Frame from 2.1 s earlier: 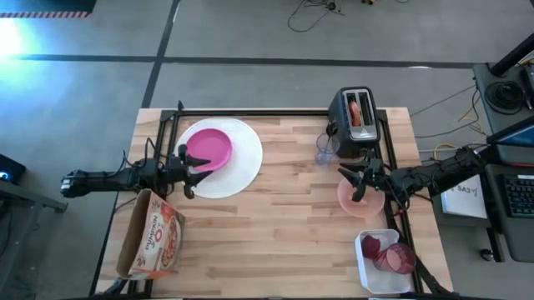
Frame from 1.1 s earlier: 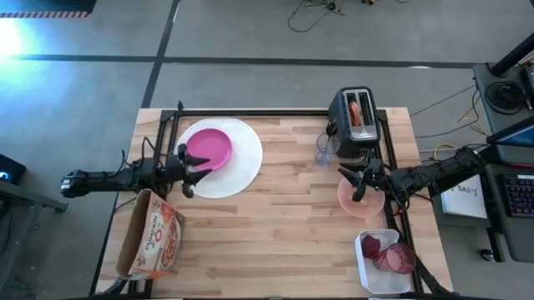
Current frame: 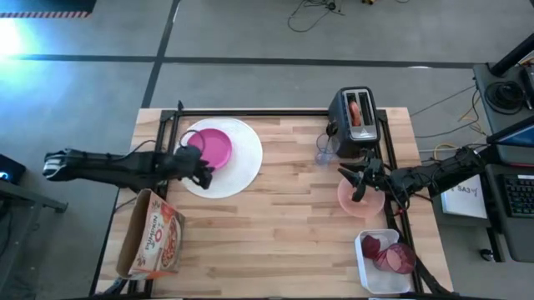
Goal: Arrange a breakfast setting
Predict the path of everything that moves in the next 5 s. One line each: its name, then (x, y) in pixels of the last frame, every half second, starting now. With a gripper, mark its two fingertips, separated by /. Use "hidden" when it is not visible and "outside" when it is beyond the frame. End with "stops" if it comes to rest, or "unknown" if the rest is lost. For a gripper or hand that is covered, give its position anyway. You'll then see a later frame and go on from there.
round white placemat: (219, 157) (219, 157) (219, 157) (222, 160) (236, 172) (244, 187) (244, 187) (244, 187) (248, 186) (254, 185) (260, 183)
magenta plate: (209, 150) (209, 150) (209, 150) (212, 152) (227, 163) (236, 177) (236, 177) (236, 177) (239, 176) (245, 176) (250, 176)
robot's left gripper: (209, 163)/(214, 168) (215, 175)/(220, 181) (228, 170)/(233, 176) (235, 174)/(241, 179) (249, 193)/(253, 199) (254, 206)/(256, 214) (233, 205)/(236, 213) (208, 197)/(212, 204) (219, 202)/(223, 208) (245, 207)/(249, 214) (222, 194)/(226, 201)

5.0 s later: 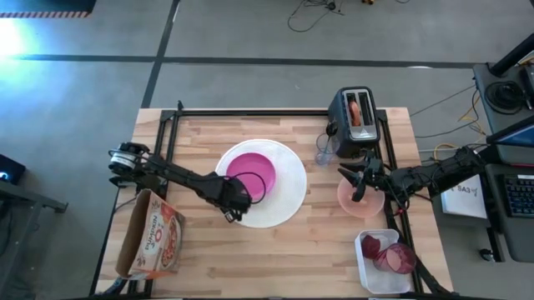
round white placemat: (260, 183) (267, 183) (274, 183) (273, 190) (272, 198) (271, 203) stops
magenta plate: (250, 176) (257, 178) (264, 180) (263, 187) (262, 193) (261, 198) stops
robot's left gripper: (222, 194)/(226, 201) (234, 201)/(239, 207) (246, 211)/(250, 218) (243, 201)/(248, 207) (244, 212)/(249, 219) (235, 220)/(239, 227) (238, 217)/(242, 225) (224, 205)/(227, 214) (215, 193)/(219, 201) (224, 190)/(228, 199) (219, 178)/(224, 186)
robot's right gripper: (337, 171)/(338, 167) (337, 171)/(338, 167) (337, 171)/(338, 167) (337, 171)/(338, 167) (337, 171)/(338, 167) (337, 171)/(338, 167) (337, 171)/(338, 167) (337, 171)/(338, 167) (337, 171)/(338, 167) (339, 165)/(341, 161) (342, 159)/(344, 155)

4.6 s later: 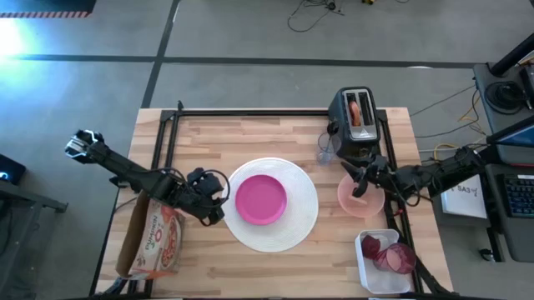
magenta plate: (260, 199) (260, 199) (260, 199) (260, 199) (260, 199) (260, 199) (260, 199) (260, 200) (259, 200) (254, 203) (247, 206)
robot's left gripper: (223, 189)/(227, 197) (218, 176)/(223, 184) (212, 174)/(218, 182) (210, 174)/(215, 181) (213, 182)/(219, 188) (223, 190)/(228, 196) (227, 193)/(233, 199) (230, 187)/(236, 193) (232, 188)/(237, 192) (234, 190)/(235, 190) (226, 189)/(226, 189)
robot's right gripper: (339, 164)/(341, 160) (343, 157)/(345, 153) (329, 159)/(332, 154) (327, 157)/(331, 152) (319, 172)/(324, 168) (310, 188)/(316, 183) stops

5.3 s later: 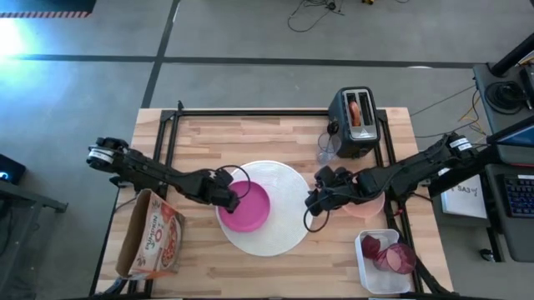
translucent pink bowl: (361, 195) (361, 195) (361, 195) (361, 195) (361, 195) (353, 196) (321, 195) (301, 197) (293, 202) stops
robot's left gripper: (225, 188)/(227, 189) (234, 185)/(239, 191) (240, 181)/(245, 187) stops
robot's right gripper: (309, 193)/(315, 187) (316, 204)/(322, 198) (337, 201)/(345, 197) (337, 205)/(345, 200) (340, 206)/(343, 203) (339, 210)/(340, 209) (301, 214)/(302, 214) (296, 218)/(296, 218) (290, 223)/(290, 223) (291, 226)/(291, 222) (292, 214)/(293, 209)

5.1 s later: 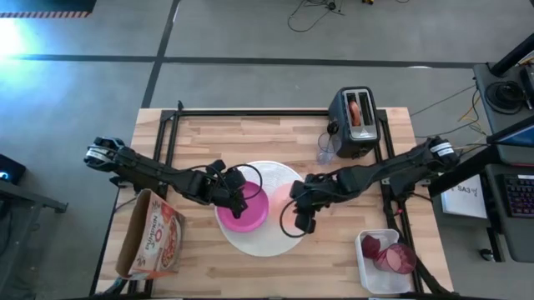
clear plastic cup: (328, 149) (328, 149) (328, 149) (328, 149) (329, 149) (322, 145) (314, 140) (303, 133) (291, 126) stops
robot's left gripper: (239, 179)/(243, 186) (239, 176)/(243, 182) (238, 175)/(242, 181) (238, 175)/(242, 181) (238, 175)/(242, 181) (237, 175)/(241, 181) (234, 169)/(238, 176) (230, 165)/(234, 172) stops
robot's right gripper: (295, 210)/(296, 206) (311, 183)/(314, 177) (317, 153)/(321, 147) (319, 148)/(323, 142) (321, 152)/(325, 147) (322, 154)/(322, 153) (306, 142)/(306, 142) (298, 139)/(298, 139) (287, 129)/(287, 129) (287, 128)/(288, 128) (289, 130)/(290, 125)

